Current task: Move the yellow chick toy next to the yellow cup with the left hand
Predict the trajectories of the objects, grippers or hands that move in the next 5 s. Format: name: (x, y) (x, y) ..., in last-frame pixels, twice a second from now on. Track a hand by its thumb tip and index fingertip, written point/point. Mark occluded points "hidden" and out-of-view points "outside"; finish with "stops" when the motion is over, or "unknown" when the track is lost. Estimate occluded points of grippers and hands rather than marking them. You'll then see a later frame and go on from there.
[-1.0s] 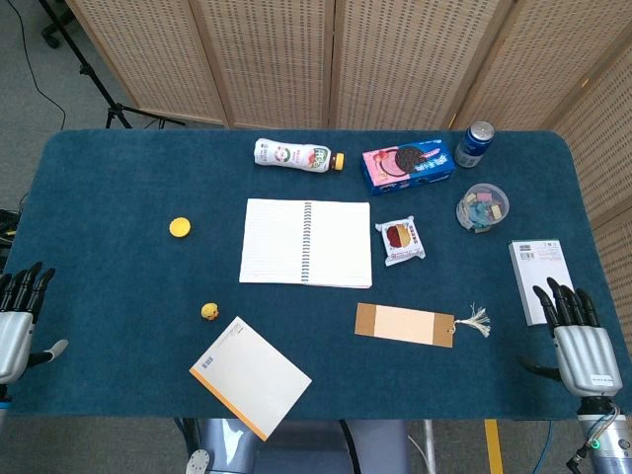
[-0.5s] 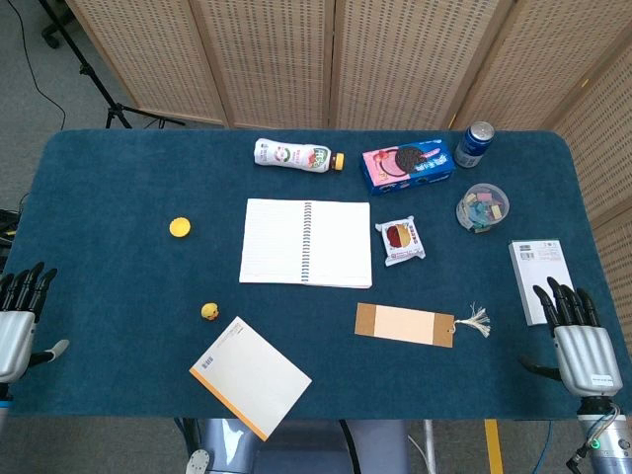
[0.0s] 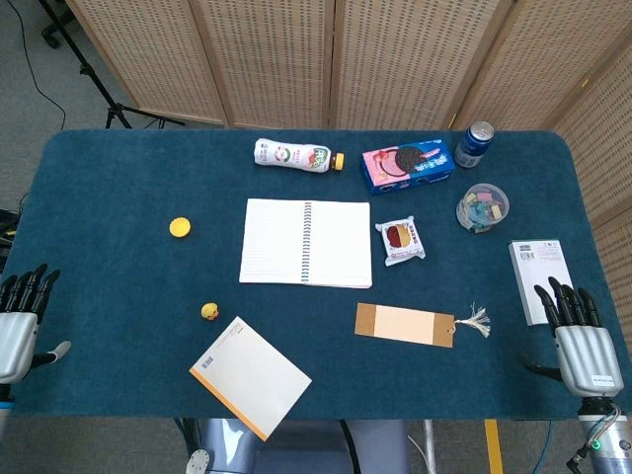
left robot hand: (68, 344)/(57, 272) (79, 342)/(71, 269) (111, 326)/(113, 265) (141, 313)/(147, 274) (181, 311)/(187, 278) (192, 316)/(197, 287) (201, 319)/(206, 293) (205, 320)/(208, 297) stops
right robot hand: (519, 358)/(535, 286) (521, 357)/(537, 286) (521, 356)/(537, 285) (523, 355)/(540, 283) (534, 351)/(557, 281) (541, 350)/(568, 280) (544, 350)/(573, 279) stops

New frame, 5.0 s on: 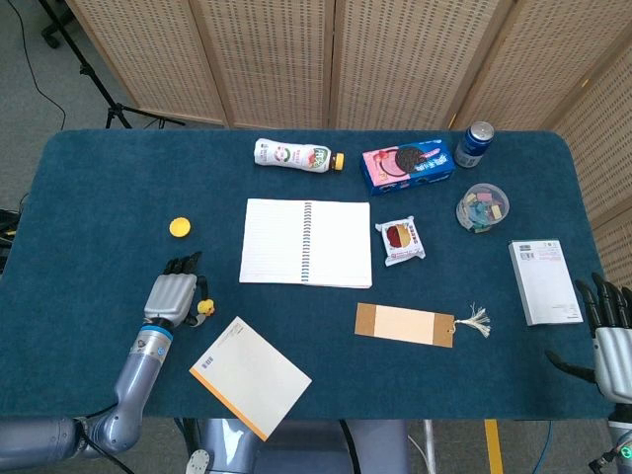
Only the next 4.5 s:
yellow chick toy: (205, 307) (184, 288) (146, 255) (131, 231) (161, 224) (166, 224) (172, 225) (177, 226) stops
left robot hand: (203, 316)/(204, 299) (182, 297)/(182, 280) (146, 264)/(143, 247) (131, 240)/(128, 223) (160, 232)/(158, 216) (165, 232)/(163, 217) (170, 233)/(169, 218) (175, 235)/(174, 216) (175, 237)/(174, 205) (172, 235)/(169, 191)

